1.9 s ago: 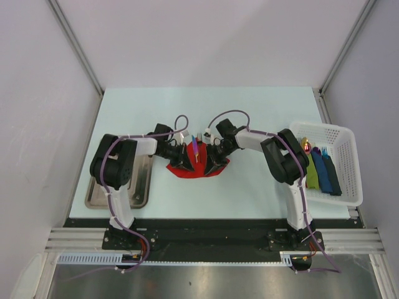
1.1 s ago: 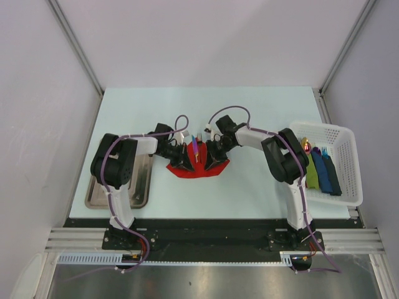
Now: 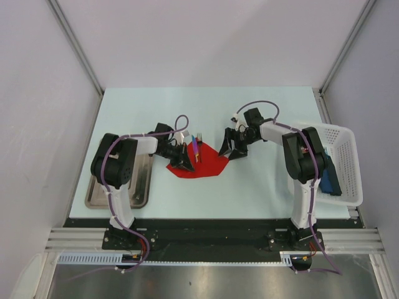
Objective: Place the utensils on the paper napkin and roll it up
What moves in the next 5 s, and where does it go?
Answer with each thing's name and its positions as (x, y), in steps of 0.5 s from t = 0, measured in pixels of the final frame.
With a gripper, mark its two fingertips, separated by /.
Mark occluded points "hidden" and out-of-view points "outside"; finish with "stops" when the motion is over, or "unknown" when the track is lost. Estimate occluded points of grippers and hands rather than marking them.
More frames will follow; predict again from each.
red paper napkin: (198, 163) (196, 162) (193, 162) (190, 162) stops
robot's left gripper: (194, 171)/(194, 171) (194, 171)/(194, 171) (194, 171)/(194, 171) (194, 171)/(194, 171) (194, 170)/(194, 170) (194, 170)/(194, 170) (194, 170)/(194, 170) (191, 167)/(191, 167) (190, 171)/(190, 171) (190, 171)/(190, 171) (179, 161)/(180, 160)
robot's right gripper: (219, 156)/(228, 159) (214, 162)/(218, 165) (209, 162)/(210, 162) (200, 162)/(200, 162) (199, 165)/(199, 165) (196, 165)/(196, 166) (194, 166)/(195, 166) (194, 167)/(195, 167) (194, 167)/(194, 167) (192, 168)/(193, 168) (184, 165)/(192, 168)

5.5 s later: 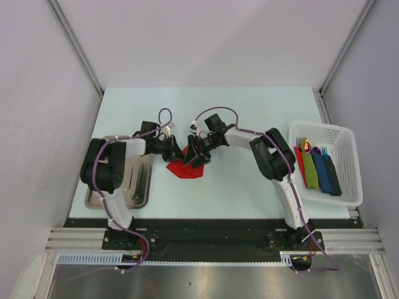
robot's left gripper: (188, 160)/(188, 160) (185, 164)/(185, 164) (185, 164)/(185, 164) (185, 164)/(185, 164) (185, 164)/(185, 164) (182, 163)/(185, 162) (181, 158)/(185, 156) (182, 159)/(187, 157) (180, 161)/(184, 160) stops
robot's right gripper: (184, 165)/(192, 167) (190, 156)/(196, 158) (197, 147)/(197, 147) (196, 153)/(196, 153) (195, 157)/(195, 157) (194, 157)/(194, 157) stops

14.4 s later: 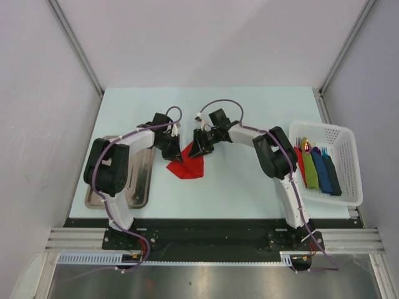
robot's left gripper: (183, 162)/(183, 162) (179, 159)/(183, 158) (194, 167)/(194, 167) (193, 172)/(193, 172) (193, 172)/(193, 172) (193, 172)/(193, 172) (193, 172)/(193, 172) (193, 172)/(193, 172) (193, 172)/(193, 172) (193, 172)/(193, 172) (179, 168)/(186, 165)
robot's right gripper: (189, 156)/(193, 157) (190, 158)/(193, 158) (191, 158)/(192, 158) (191, 155)/(193, 155) (194, 137)/(195, 137) (197, 168)/(198, 168) (196, 168)/(197, 168) (197, 176)/(198, 177) (192, 151)/(193, 151) (193, 155)/(194, 155) (193, 155)/(193, 155)

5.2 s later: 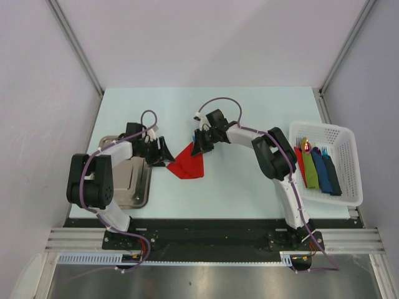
red paper napkin: (188, 162) (188, 162) (191, 161) (190, 162) (192, 162) (196, 161) stops
robot's left gripper: (166, 165)/(176, 161) (175, 169)/(183, 164) (185, 165)/(191, 160) (178, 167)/(179, 166) (192, 165)/(192, 165) (198, 167)/(198, 167) (198, 168)/(198, 168) (198, 168)/(198, 168) (198, 168)/(198, 168) (198, 168)/(198, 168) (201, 167)/(201, 167)

